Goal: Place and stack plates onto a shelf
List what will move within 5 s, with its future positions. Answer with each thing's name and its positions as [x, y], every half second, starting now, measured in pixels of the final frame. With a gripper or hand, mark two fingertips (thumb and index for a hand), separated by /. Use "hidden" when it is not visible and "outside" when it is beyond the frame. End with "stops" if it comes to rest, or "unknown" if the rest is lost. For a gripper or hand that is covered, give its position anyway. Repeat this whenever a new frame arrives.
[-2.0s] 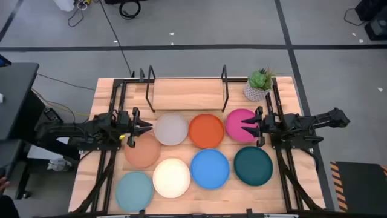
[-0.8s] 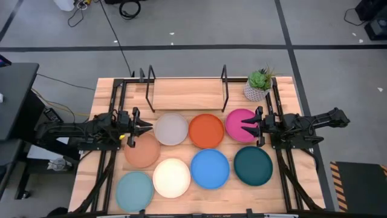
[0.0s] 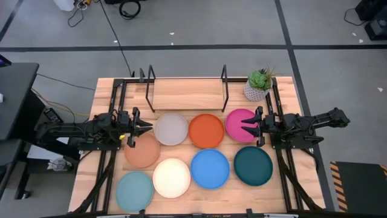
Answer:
orange plate: [206, 131] [206, 131] [206, 131] [206, 131] [206, 131] [206, 131] [204, 126] [200, 120] [197, 113] [202, 102] [204, 95]
robot's right gripper: [241, 127]/[241, 122] [241, 127]/[241, 122] [245, 121]/[244, 116] [235, 127]/[235, 123] [224, 138]/[224, 133] [222, 142]/[219, 136] [221, 141]/[220, 139] [220, 141]/[219, 141] [210, 126]/[210, 125] [213, 113]/[213, 113] [215, 107]/[215, 107]

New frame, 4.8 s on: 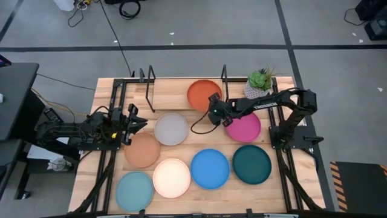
magenta plate: [243, 125] [243, 125] [243, 125] [243, 125] [243, 125] [243, 123] [237, 123] [217, 127] [210, 111] [202, 95] [203, 91]
robot's right gripper: [214, 109]/[214, 109] [215, 105]/[214, 103] [212, 109]/[211, 104] [217, 125]/[218, 120] [227, 133]/[229, 129] [233, 137]/[234, 135] [231, 138]/[231, 137] [219, 143]/[219, 143] [206, 130]/[205, 129] [205, 112]/[205, 112] [208, 106]/[208, 106]

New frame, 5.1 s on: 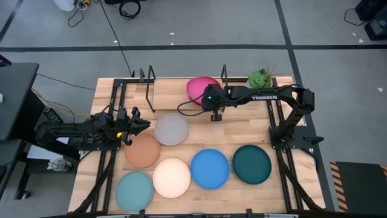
robot's left gripper: [151, 123]/[150, 125] [151, 123]/[150, 125] [151, 123]/[150, 125] [151, 123]/[150, 125] [150, 123]/[150, 125] [151, 121]/[151, 123] [158, 121]/[159, 126] [165, 131]/[166, 138] [169, 141]/[170, 147] [167, 144]/[167, 146] [172, 142]/[172, 142]
robot's right gripper: [207, 106]/[207, 104] [204, 103]/[204, 99] [201, 101]/[201, 98] [203, 99]/[203, 96] [199, 120]/[200, 118] [200, 129]/[201, 127] [207, 132]/[207, 130] [213, 131]/[213, 129] stops

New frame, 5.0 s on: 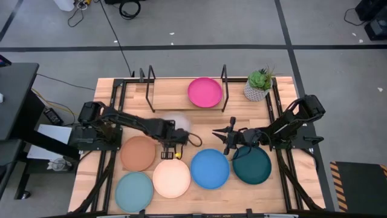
light grey plate: [175, 127] [174, 99] [166, 92] [172, 95] stops
salmon plate: [138, 153] [138, 153] [138, 153] [138, 153] [138, 153] [138, 153] [138, 153] [139, 152] [141, 150] [151, 145] [174, 124]
robot's left gripper: [172, 142]/[172, 142] [174, 113]/[174, 114] [169, 106]/[169, 106] [172, 109]/[172, 110] [172, 107]/[172, 109] [171, 106]/[171, 112] [162, 132]/[166, 136] [153, 150]/[157, 153] [154, 154]/[157, 156] [160, 155]/[160, 155] [180, 140]/[180, 141]

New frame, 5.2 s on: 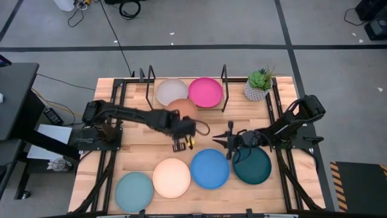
salmon plate: [181, 114] [173, 90] stops
cream plate: [171, 178] [171, 178] [171, 178] [171, 178] [171, 178] [171, 178] [171, 178] [171, 178] [171, 178] [171, 176] [171, 168]
robot's left gripper: [182, 132]/[182, 132] [175, 104]/[175, 104] [174, 103]/[174, 104] [173, 97]/[174, 102] [176, 94]/[178, 99] [184, 86]/[187, 90] [182, 87]/[184, 92] [180, 86]/[182, 91] [178, 140]/[180, 145] [174, 156]/[176, 162] [174, 159]/[174, 161]

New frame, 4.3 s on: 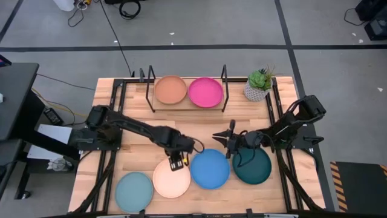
cream plate: [171, 178] [171, 171] [172, 164] [172, 145] [174, 111] [174, 91] [173, 84] [169, 89] stops
human hand: outside outside outside outside outside outside [143, 211]/[138, 196] [148, 211]/[143, 197] [161, 211]/[155, 195] [165, 210]/[159, 192] outside
robot's left gripper: [175, 154]/[177, 159] [174, 157]/[175, 162] [170, 156]/[170, 156] [169, 124]/[169, 124] [173, 91]/[173, 91] [169, 75]/[169, 75] [166, 66]/[166, 66] [167, 73]/[167, 75] [176, 74]/[177, 79] [180, 76]/[181, 80] [184, 91]/[185, 95]

